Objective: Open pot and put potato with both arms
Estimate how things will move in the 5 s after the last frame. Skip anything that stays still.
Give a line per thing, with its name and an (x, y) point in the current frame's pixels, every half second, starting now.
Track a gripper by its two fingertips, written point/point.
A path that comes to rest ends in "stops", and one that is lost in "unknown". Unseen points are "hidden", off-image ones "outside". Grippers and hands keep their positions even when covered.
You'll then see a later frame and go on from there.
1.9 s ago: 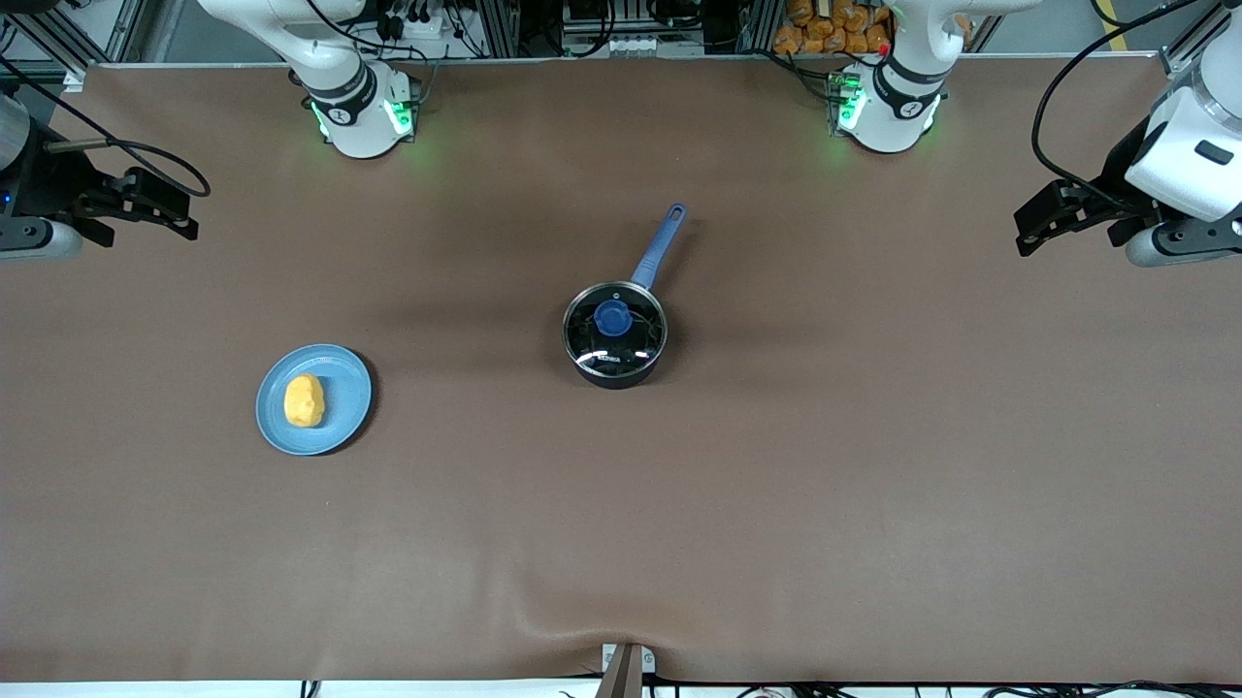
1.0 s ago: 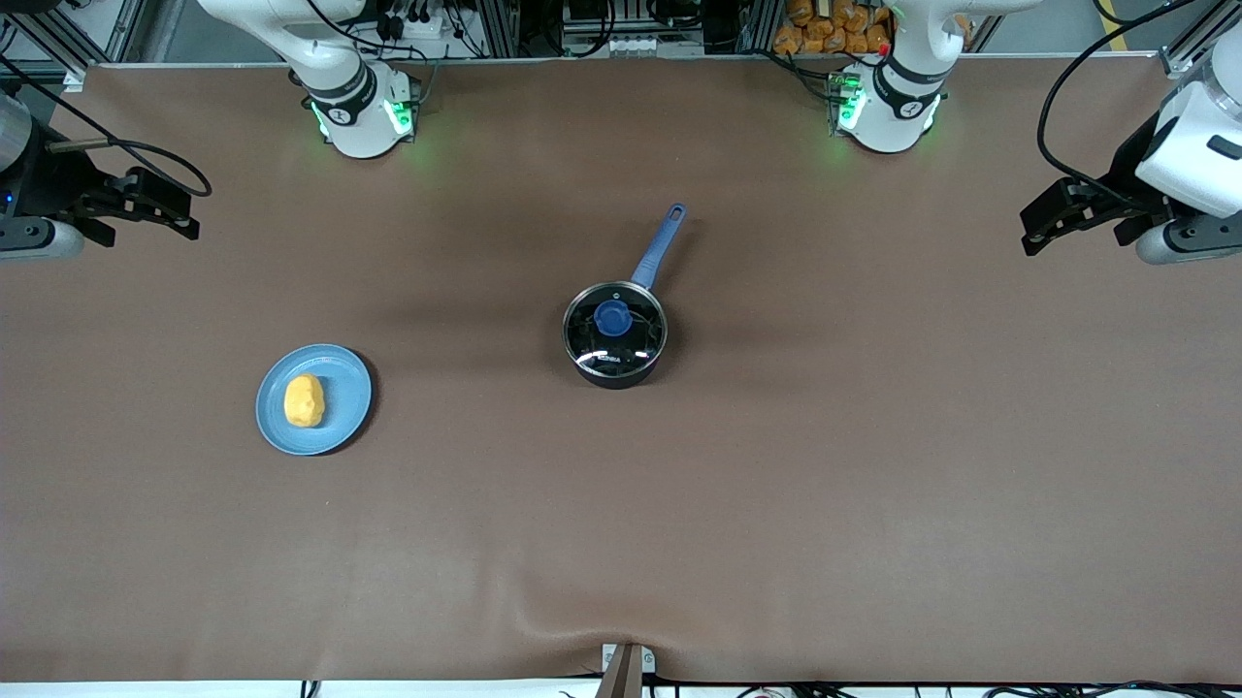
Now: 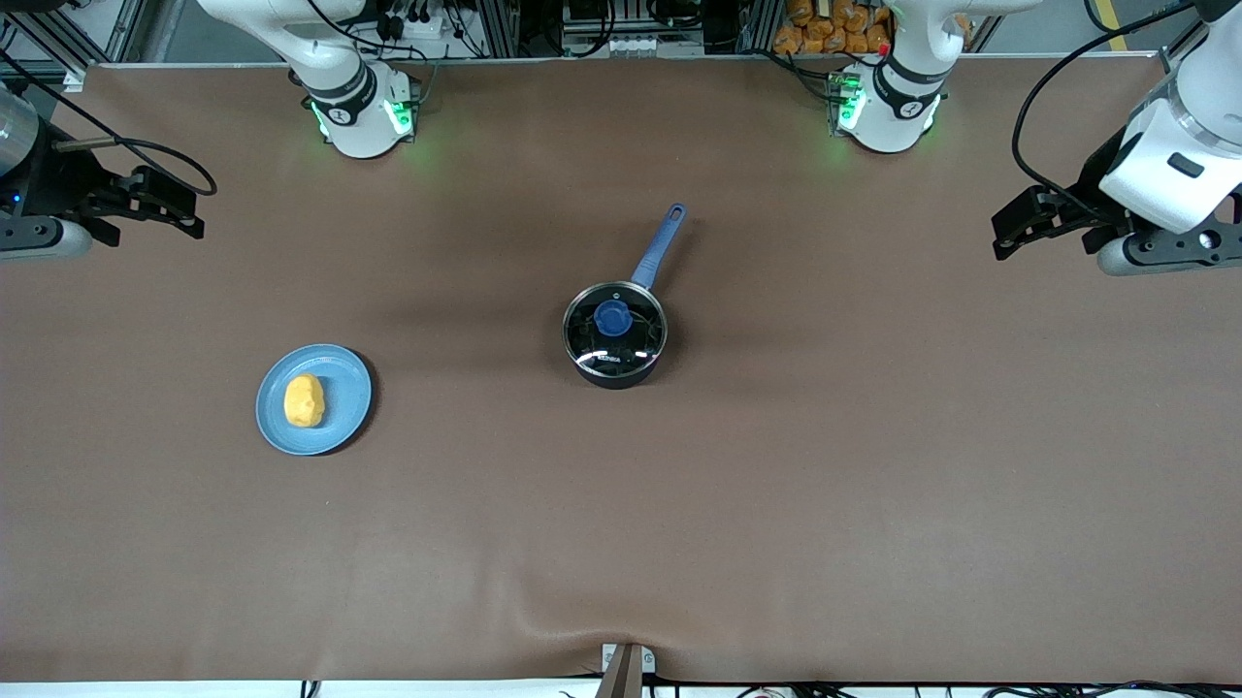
yellow potato: (305, 401) (305, 401) (305, 401) (305, 401) (305, 401) (305, 401) (305, 401) (305, 401) (296, 400) (273, 395) (221, 347)
robot's left gripper: (999, 254)/(1081, 247) (915, 296)/(992, 290) (776, 333)/(847, 326) (664, 341)/(726, 323) (599, 339)/(650, 312) (585, 342)/(632, 315) (584, 333)/(632, 309) (586, 332)/(630, 310) (593, 330)/(624, 315) (596, 327)/(628, 313) (610, 317)/(646, 302)
robot's right gripper: (122, 238)/(199, 231) (121, 238)/(198, 231) (121, 238)/(198, 231) (172, 290)/(241, 284) (245, 342)/(303, 338) (270, 366)/(323, 360) (271, 384)/(322, 377) (278, 389)/(328, 382) (283, 395)/(328, 389) (277, 399)/(306, 395) (207, 338)/(242, 333)

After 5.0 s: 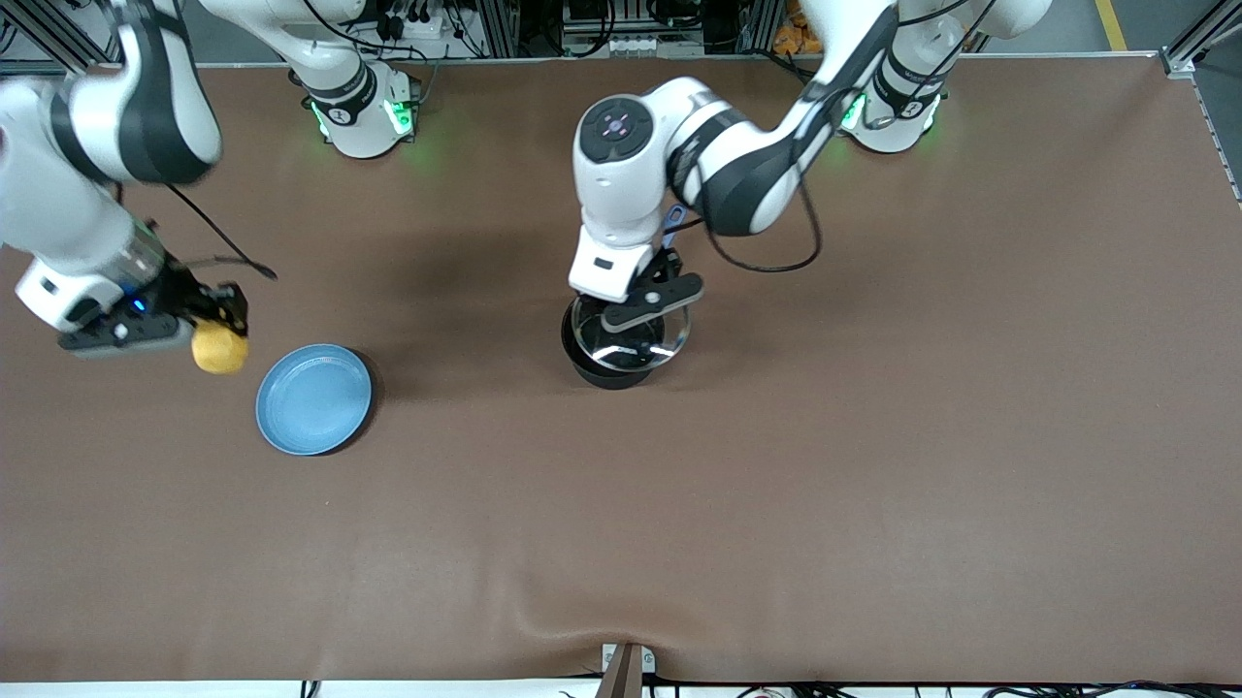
yellow potato: (219, 345) (214, 300) (292, 271) (438, 293) (548, 313) (602, 330) (609, 337) stops
glass lid with blue knob: (631, 320) (719, 332) (812, 342) (891, 357) (937, 375) (936, 394) (914, 399) (903, 401) stops
robot's left gripper: (611, 317)/(647, 302) (692, 326)/(732, 311) (804, 341)/(847, 329) (905, 358)/(949, 350) (926, 372)/(967, 367) (929, 395)/(968, 392) (905, 398)/(940, 396) (895, 400)/(928, 399) (895, 403)/(928, 402) (893, 408)/(944, 406) (941, 414)/(1000, 410)
robot's right gripper: (206, 337)/(242, 332) (160, 275)/(200, 270) (290, 255)/(329, 254) (464, 268)/(498, 271) (534, 298)/(566, 301) (592, 316)/(621, 319) (596, 322)/(625, 325) (599, 330)/(626, 333) (596, 333)/(627, 336) (595, 336)/(627, 339) (565, 320)/(603, 326)

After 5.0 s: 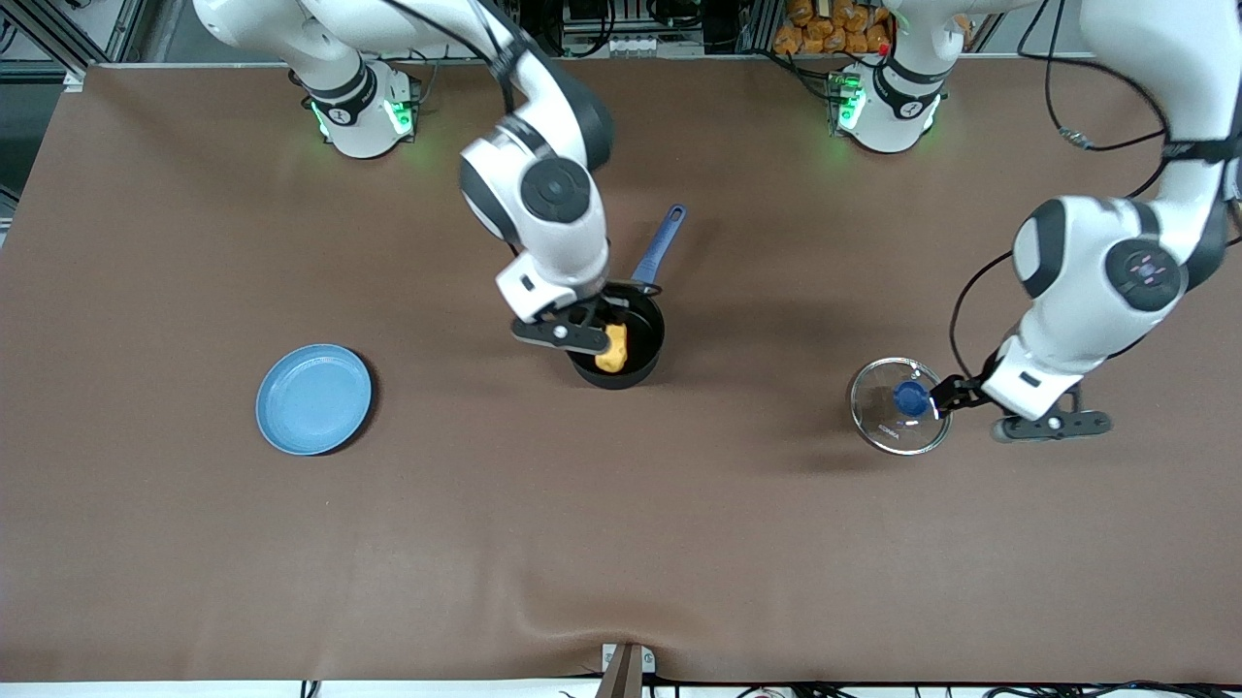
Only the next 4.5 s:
robot's left gripper: (942, 414)/(1001, 410) (982, 390)/(1051, 384) (1003, 316)/(1078, 310) (1005, 262)/(1085, 257) (1004, 257)/(1084, 252) (999, 256)/(1079, 252) (1007, 242)/(1090, 238) (1019, 235)/(1103, 230) (1038, 229)/(1123, 225) (1051, 233)/(1136, 230)
robot's right gripper: (565, 319)/(602, 325) (424, 256)/(470, 259) (224, 226)/(277, 223) (132, 239)/(186, 236) (111, 242)/(194, 236) stops

